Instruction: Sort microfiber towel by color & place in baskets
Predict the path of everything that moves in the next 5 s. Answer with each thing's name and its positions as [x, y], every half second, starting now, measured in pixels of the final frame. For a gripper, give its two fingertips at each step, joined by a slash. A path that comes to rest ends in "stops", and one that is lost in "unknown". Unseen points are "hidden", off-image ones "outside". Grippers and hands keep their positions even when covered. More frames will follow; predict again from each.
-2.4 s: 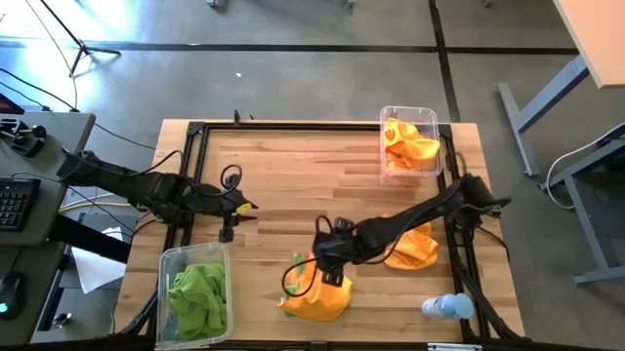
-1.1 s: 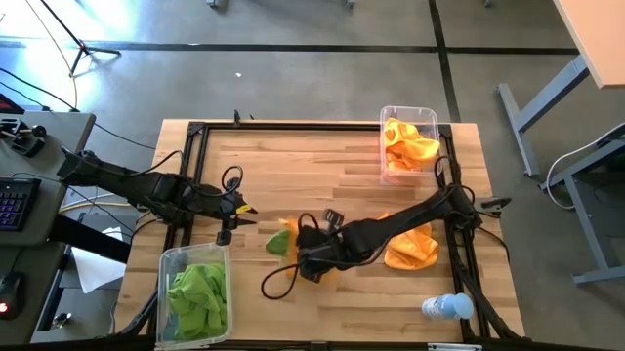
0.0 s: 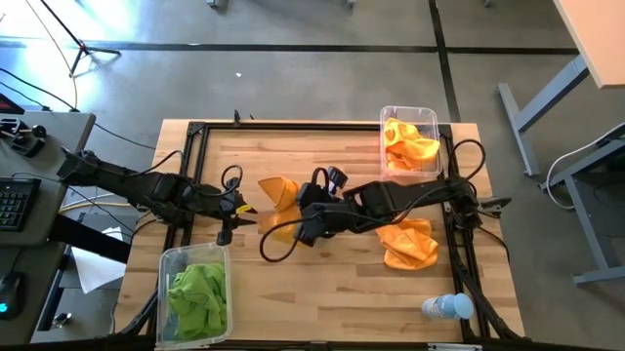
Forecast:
orange microfiber towel: [287, 211] [287, 210] [296, 222] [302, 231] [303, 227] [311, 205] [342, 164] [384, 134] [406, 137] [410, 147] [410, 152]
robot's left gripper: [257, 214]/[256, 222] [257, 214]/[256, 222] [257, 214]/[256, 222] [257, 214]/[256, 222] [257, 212]/[257, 220] [257, 212]/[257, 220] [257, 212]/[257, 220] [261, 210]/[260, 219] [262, 201]/[262, 209] [265, 194]/[266, 202] [266, 195]/[267, 203]
robot's right gripper: [301, 199]/[302, 196] [299, 197]/[301, 194] [299, 212]/[306, 202] [300, 228]/[306, 217] [308, 224]/[308, 223] [316, 186]/[316, 186] [354, 133]/[354, 133] [402, 96]/[402, 96] [430, 103]/[430, 103] [418, 120]/[418, 120] [414, 135]/[414, 135]

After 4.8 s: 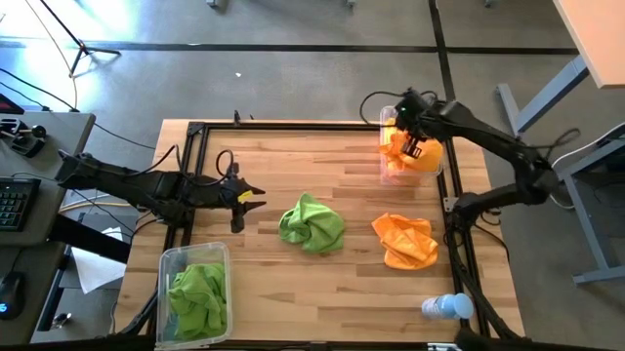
robot's left gripper: [265, 194]/[266, 202] [269, 197]/[270, 206] [272, 201]/[273, 209] [272, 201]/[273, 209] [272, 200]/[273, 208] [271, 200]/[272, 208] [271, 200]/[273, 208] [270, 215]/[271, 227] [282, 205]/[285, 220] [310, 214]/[314, 229] [313, 221]/[316, 234]
robot's right gripper: [417, 127]/[417, 127] [412, 152]/[412, 152] [410, 164]/[410, 164] [412, 157]/[413, 154] [414, 139]/[421, 129] [413, 140]/[416, 138] [397, 174]/[397, 174] [379, 219]/[379, 219] [373, 239]/[373, 239] [379, 243]/[379, 243] [386, 239]/[386, 239]

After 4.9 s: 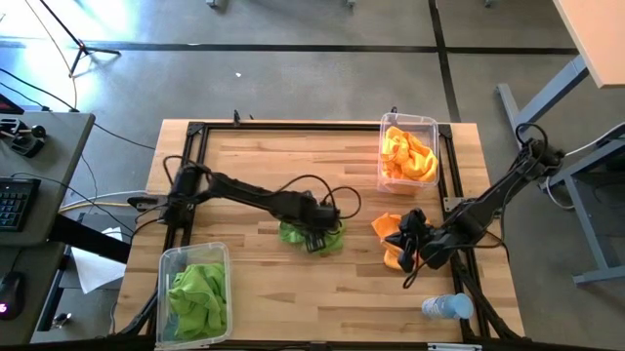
green microfiber towel: [311, 228] [311, 231] [295, 239] [246, 261] [202, 285] [201, 291] stops
robot's left gripper: [315, 216]/[318, 230] [309, 234]/[312, 240] [295, 237]/[295, 237] [244, 256]/[244, 256] [197, 277]/[197, 277] [202, 289]/[202, 289] [205, 287]/[206, 294] [199, 284]/[200, 296] [184, 277]/[188, 289] [210, 254]/[214, 266] [270, 223]/[274, 235]
robot's right gripper: [385, 239]/[385, 239] [387, 244]/[387, 244] [387, 245]/[387, 245] [383, 234]/[383, 234] [372, 219]/[372, 219] [369, 215]/[369, 215] [369, 215]/[369, 215] [369, 215]/[369, 215] [370, 215]/[370, 215] [374, 220]/[374, 220] [393, 230]/[398, 223]

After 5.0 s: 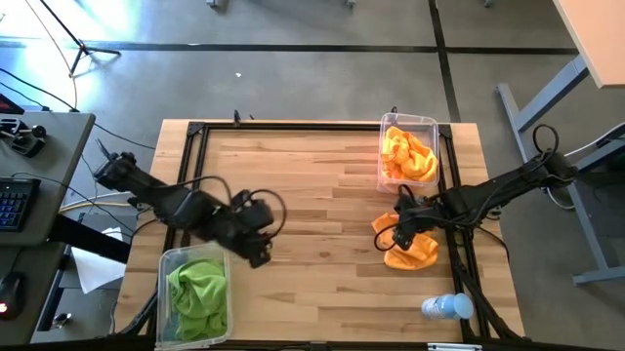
orange microfiber towel: [406, 241] [408, 241] [407, 241] [393, 236] [373, 199] [388, 146] [392, 148] [397, 150] [398, 150] [403, 152] [407, 154]
robot's left gripper: [270, 223]/[274, 235] [299, 217]/[302, 228] [314, 226]/[316, 237] [288, 209]/[290, 219] [277, 195]/[278, 205] [279, 194]/[279, 204] [278, 191]/[280, 200] [278, 187]/[280, 196] stops
robot's right gripper: [393, 230]/[398, 223] [407, 249]/[414, 235] [408, 243]/[414, 232] [393, 242]/[393, 241] [373, 206]/[373, 205] [400, 139]/[400, 138] [405, 151]/[405, 151] [401, 159]/[401, 159] [399, 147]/[399, 147] [404, 158]/[404, 158] [411, 159]/[413, 154]

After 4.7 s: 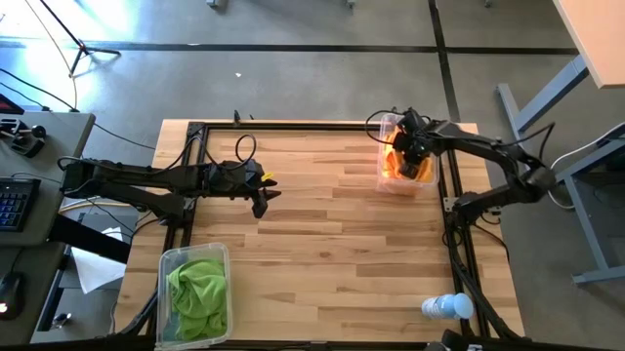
robot's right gripper: [409, 159]/[410, 158] [413, 158]/[418, 148] [422, 152]/[432, 139] [409, 150]/[410, 148] [386, 163]/[386, 163] [375, 187]/[375, 187] [389, 191]/[389, 191] [393, 196]/[393, 196] [393, 204]/[393, 204] stops

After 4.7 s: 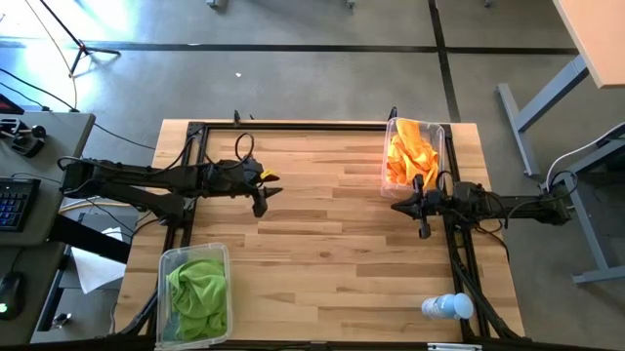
robot's left gripper: [279, 180]/[282, 190] [278, 192]/[278, 193] [260, 199]/[260, 199] [248, 201]/[248, 201] [242, 205]/[242, 205] [245, 209]/[245, 209] stops

